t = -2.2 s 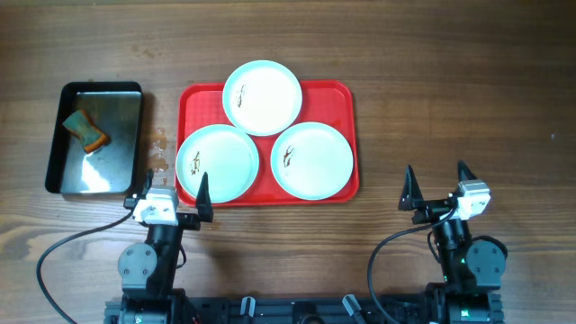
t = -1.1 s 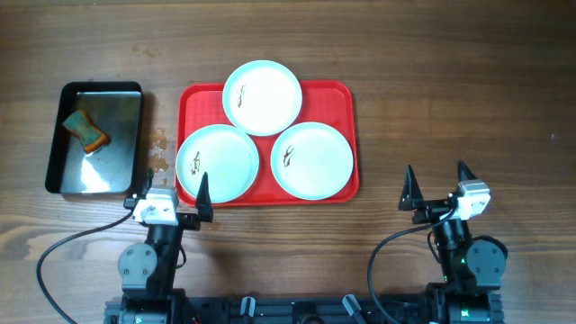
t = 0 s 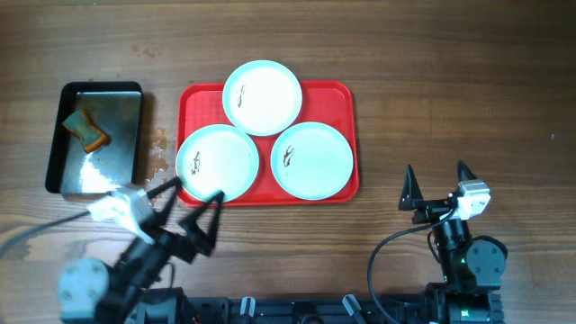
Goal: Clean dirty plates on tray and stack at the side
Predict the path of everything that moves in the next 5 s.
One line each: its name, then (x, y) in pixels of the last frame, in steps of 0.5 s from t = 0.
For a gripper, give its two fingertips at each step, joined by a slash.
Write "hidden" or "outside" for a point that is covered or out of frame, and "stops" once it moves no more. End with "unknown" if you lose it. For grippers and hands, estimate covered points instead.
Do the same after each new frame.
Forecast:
green and orange sponge: (85, 131) hidden (85, 131) (88, 134) (91, 139) (94, 142) (97, 145) (99, 148) stops
robot's left gripper: (178, 180)/(217, 196) (111, 145)/(161, 123) (71, 169)/(102, 135) (79, 151)/(106, 121) (96, 144)/(104, 136) (102, 158)/(113, 147) (96, 146)/(105, 137) (87, 161)/(116, 133) (93, 142)/(98, 137) (80, 142)/(99, 123) (78, 154)/(107, 126)

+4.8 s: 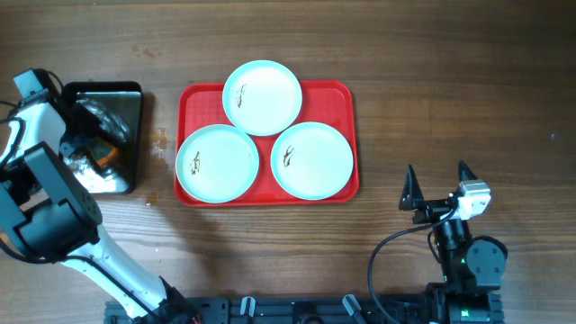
green and orange sponge: (101, 149) (101, 151) (100, 152) (100, 154) (97, 148) (100, 125) (96, 98) (78, 82) (86, 98) (63, 74) (87, 77)
robot's left gripper: (85, 140)/(95, 130) (92, 144)/(95, 141) (89, 160)/(107, 143) (96, 161)/(106, 151) (100, 155)/(100, 155) (83, 95)/(83, 95) (105, 118)/(106, 118) (105, 120)/(105, 119) (74, 90)/(75, 89) (69, 101)/(70, 101) (104, 142)/(104, 142)

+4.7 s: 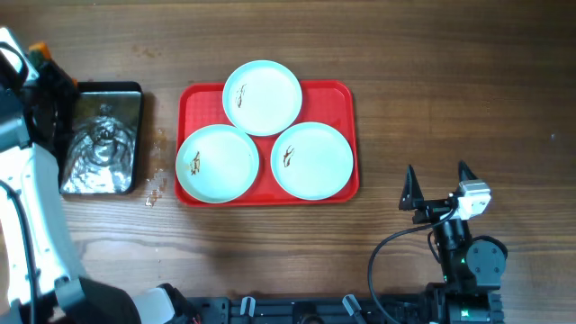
green and orange sponge: (54, 66) (115, 88) (177, 110) (210, 141) (216, 157) (217, 157) (217, 156) stops
robot's left gripper: (55, 80)/(55, 80) (88, 99)/(89, 99) (168, 107)/(168, 107) (216, 152)/(216, 152) (222, 157)/(222, 157) (222, 156)/(222, 156) (222, 155)/(222, 155) (220, 155)/(221, 155) stops
robot's right gripper: (411, 166)/(459, 162) (411, 166)/(459, 162) (411, 166)/(459, 162) (411, 166)/(459, 162) (411, 166)/(461, 161) (392, 175)/(438, 156) (369, 201)/(386, 169) (339, 146)/(328, 106) (320, 99)/(318, 90) (299, 116)/(338, 109) (257, 119)/(279, 118)

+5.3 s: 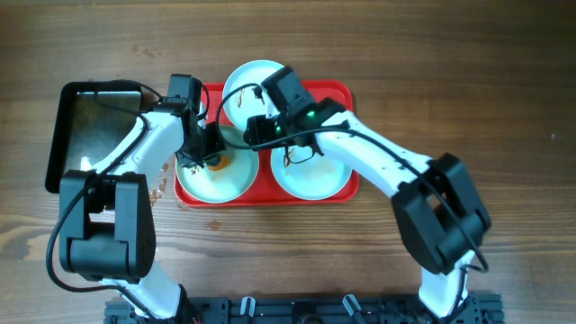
green and orange sponge: (214, 153) (214, 155) (215, 157) (216, 159) (213, 165) (209, 171) (201, 164) (207, 153) (218, 168) (194, 171) (197, 154)
robot's left gripper: (217, 153)/(217, 153) (217, 155)/(217, 155) (210, 158)/(224, 153) (212, 157)/(221, 154) (216, 157)/(216, 157) (216, 169)/(216, 169) (187, 167)/(187, 167) (210, 149)/(210, 149) (219, 167)/(219, 167) (184, 166)/(184, 166) (190, 148)/(190, 148)
robot's right gripper: (247, 138)/(264, 136) (253, 146)/(262, 145) (252, 155)/(255, 154) (254, 156)/(256, 155) (254, 156)/(256, 155) (255, 156)/(255, 156) (257, 156)/(257, 156) (258, 156)/(258, 156) (258, 156)/(258, 156) (255, 157)/(256, 157) (254, 150)/(254, 150)

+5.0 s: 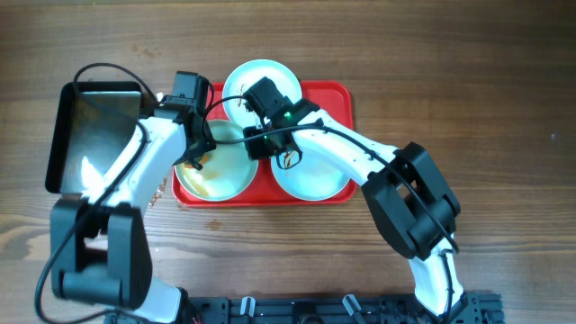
pale blue plate: (216, 160) (238, 142) (259, 121) (257, 107) (258, 102) (258, 120) (314, 116) (408, 94) (419, 116) stops
robot's left gripper: (190, 148)/(190, 148) (202, 150)/(202, 150) (192, 155)/(192, 155) (193, 154)/(193, 154) (193, 154)/(193, 154) (193, 153)/(193, 153) (193, 153)/(193, 153) (193, 151)/(193, 151) (193, 149)/(193, 149) stops
robot's right gripper: (254, 150)/(254, 150) (280, 131)/(280, 131) (300, 100)/(301, 100) (283, 90)/(283, 89) (279, 81)/(280, 81) (263, 102)/(264, 102) (359, 80)/(359, 80) (464, 97)/(464, 97) (445, 130)/(459, 141) (358, 76)/(390, 86) (293, 87)/(316, 93)

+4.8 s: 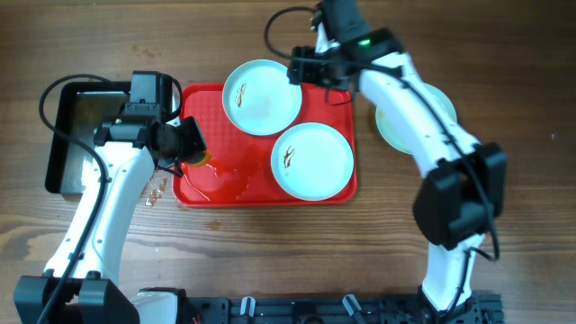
green and orange sponge: (195, 150) (195, 150) (195, 151) (195, 151) (195, 151) (201, 156) (207, 160) (198, 165) (188, 162) (206, 153) (209, 161)
pale blue plate: (262, 97) (262, 97) (251, 113) (240, 128) (229, 143) (225, 149) (221, 155) (219, 156) stops
robot's left gripper: (193, 145)/(194, 145) (193, 145)/(194, 145) (193, 145)/(194, 145) (193, 145)/(194, 145) (192, 146)/(193, 146) (192, 152)/(192, 152) (209, 156)/(209, 156) (222, 159)/(222, 159) (180, 163)/(180, 163) (207, 146)/(207, 146) (214, 161)/(214, 161)
robot's right gripper: (289, 74)/(318, 79) (294, 94)/(309, 99) (294, 105)/(298, 107) (268, 114)/(268, 114) (266, 140)/(266, 140) (265, 145)/(265, 145) (257, 147)/(258, 147) stops

